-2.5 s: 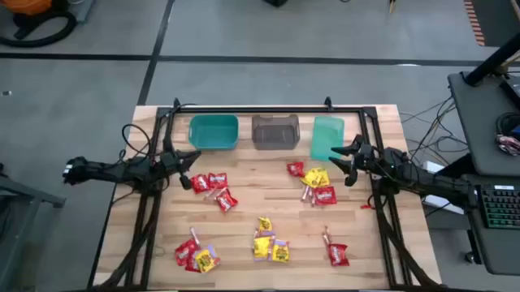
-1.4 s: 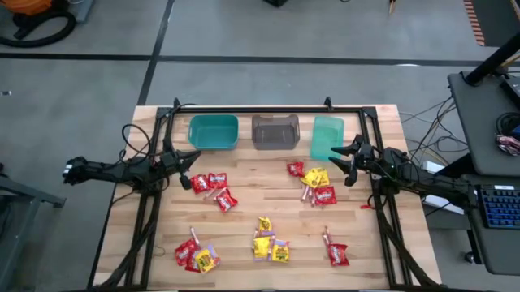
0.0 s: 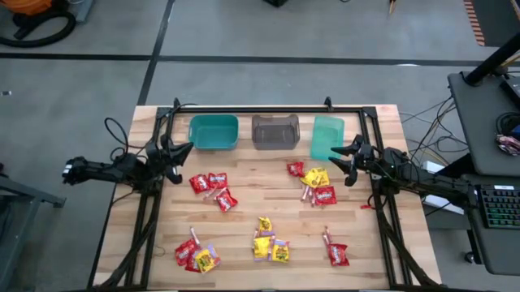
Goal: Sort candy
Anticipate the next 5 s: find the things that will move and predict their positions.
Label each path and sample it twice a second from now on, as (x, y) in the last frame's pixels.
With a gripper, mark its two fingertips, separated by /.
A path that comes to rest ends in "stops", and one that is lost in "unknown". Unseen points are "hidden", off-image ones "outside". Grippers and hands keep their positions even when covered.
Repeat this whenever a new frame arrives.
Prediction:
red candy packet: (200, 183) (200, 183) (200, 183) (200, 183) hidden (204, 181) (207, 178) (212, 143) (208, 136) (203, 139) (204, 139)
robot's left gripper: (194, 145)/(194, 145) (204, 155)/(204, 155) (200, 187)/(200, 187) (195, 183)/(201, 188) (195, 183)/(201, 190) (197, 189)/(198, 189) (204, 188)/(204, 188) (214, 146)/(214, 146) (202, 124)/(203, 125) (203, 129)/(207, 132) (222, 144)/(225, 149)
robot's right gripper: (327, 160)/(328, 152) (327, 158)/(328, 153) (327, 158)/(328, 152) (328, 154)/(329, 149) (328, 155)/(329, 150) (328, 155)/(329, 150) (328, 156)/(329, 150) (328, 155)/(329, 150) (330, 146)/(333, 142) (330, 146)/(333, 142) (329, 154)/(329, 151)

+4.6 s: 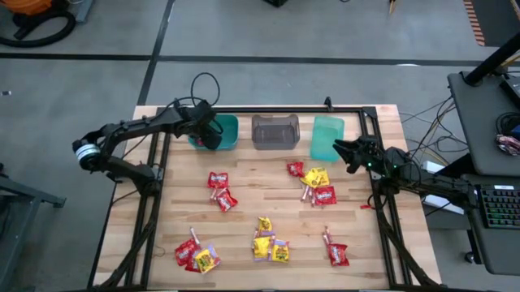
yellow candy packet: (313, 178) (313, 178) (313, 178) (313, 178) (313, 178) hidden (307, 171) hidden (326, 138) (327, 146) (327, 146)
red candy packet: (324, 195) (324, 195) (324, 195) (324, 195) (334, 195) (353, 191) (360, 187) stops
pink candy roll: (310, 194) (310, 194) (310, 194) (310, 194) hidden hidden (321, 189) stops
pink candy roll: (314, 198) (314, 198) (314, 198) (314, 198) hidden hidden (332, 191) stops
robot's left gripper: (204, 133)/(208, 137) (222, 150)/(225, 156) (225, 181)/(226, 188) (228, 181)/(230, 187) (230, 180)/(233, 186) (231, 182)/(234, 187) (232, 187)/(235, 192) (233, 187)/(235, 192) (233, 190)/(235, 195) (229, 187)/(230, 192) (215, 198)/(216, 208)
robot's right gripper: (330, 148)/(332, 144) (327, 159)/(329, 156) (329, 176)/(332, 170) (313, 183)/(316, 176) (310, 185)/(313, 178) (312, 182)/(312, 182) (305, 159)/(305, 158) (329, 136)/(329, 136) (324, 134)/(324, 134) (320, 133)/(327, 130) (309, 159)/(314, 154)

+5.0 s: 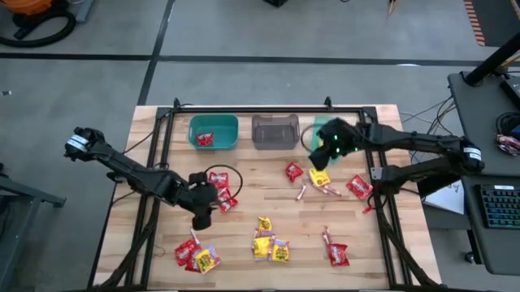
pink candy roll: hidden (213, 194) (213, 194) (212, 194) (212, 194) hidden hidden (243, 137) (253, 141) (258, 142) (257, 147)
robot's left gripper: (215, 198)/(216, 208) (209, 190)/(212, 198) (211, 187)/(215, 192) (211, 188)/(215, 194) (211, 195)/(211, 195) (210, 193)/(211, 194) (218, 168)/(218, 169) (243, 140)/(243, 141) (254, 142)/(255, 143) (261, 144)/(261, 145) (261, 141)/(261, 145)
robot's right gripper: (309, 159)/(314, 154) (306, 170)/(311, 164) (306, 168)/(311, 163) (306, 168)/(311, 163) (306, 169)/(311, 163) (306, 169)/(311, 163) (299, 163)/(304, 156) (268, 154)/(271, 144) (257, 151)/(258, 142) (255, 151)/(256, 143) (258, 144)/(258, 144)

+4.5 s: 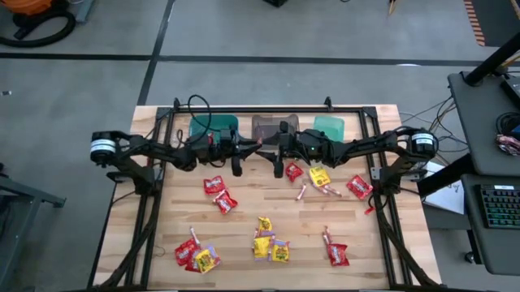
pink candy roll: (258, 142) (257, 147) (256, 152) (255, 155) (255, 155) (255, 155) (255, 155) (255, 155) hidden hidden hidden
robot's left gripper: (261, 144)/(261, 145) (261, 141)/(261, 145) (254, 130)/(256, 134) (251, 126)/(251, 130) (245, 144)/(244, 149) (231, 152)/(229, 158) (226, 150)/(225, 156) (222, 149)/(221, 156) (220, 149)/(219, 156) (221, 150)/(219, 157) (221, 162)/(219, 168)
robot's right gripper: (255, 151)/(256, 143) (258, 144)/(258, 144) (277, 126)/(277, 126) (274, 132)/(274, 132) (270, 159)/(270, 159) (268, 165)/(269, 164) (257, 168)/(264, 164) (251, 164)/(259, 160) (252, 161)/(260, 158) (256, 160)/(256, 160) (261, 161)/(261, 161)

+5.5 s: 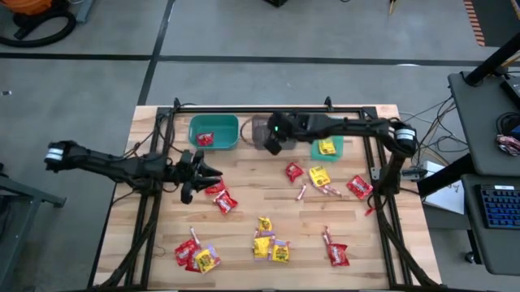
pink candy roll: (195, 236) (195, 236) (195, 236) hidden hidden hidden hidden hidden (204, 232) (217, 206) (228, 191)
robot's left gripper: (222, 175)/(220, 181) (224, 184)/(223, 189) (218, 215)/(219, 218) (204, 222)/(207, 226) (208, 221)/(208, 227) (194, 229)/(192, 238) (196, 226)/(193, 235) (194, 230)/(192, 236) (195, 230)/(195, 231) (222, 199)/(222, 199) (234, 189)/(235, 190)
robot's right gripper: (277, 130)/(277, 130) (275, 131)/(278, 127) (271, 147)/(273, 143) (273, 160)/(275, 154) (282, 165)/(284, 159) (286, 174)/(287, 167) (290, 176)/(292, 169) (290, 177)/(292, 169) (286, 179)/(288, 172) (253, 194)/(252, 186) (239, 196)/(238, 187)

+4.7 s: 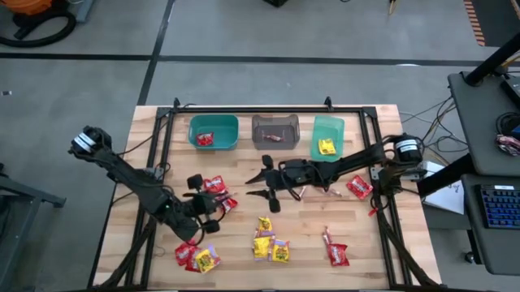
pink candy roll: (223, 195) (232, 187) (242, 179) (249, 173) hidden hidden (269, 140) stops
robot's left gripper: (228, 194)/(228, 195) (236, 190)/(236, 190) (236, 189)/(238, 193) (231, 185)/(235, 192) (222, 177)/(226, 184) (220, 179)/(223, 186) (207, 191)/(209, 198) (208, 181)/(210, 190) (208, 179)/(210, 186) (208, 183)/(208, 183) (214, 178)/(214, 178)
robot's right gripper: (246, 193)/(245, 184) (238, 196)/(236, 188) (237, 192)/(237, 190) (251, 158)/(251, 156) (274, 118)/(276, 116) (272, 127)/(278, 121) (272, 158)/(275, 150) (274, 165)/(277, 156) (274, 165)/(277, 156) (276, 167)/(279, 158) (275, 171)/(278, 162)

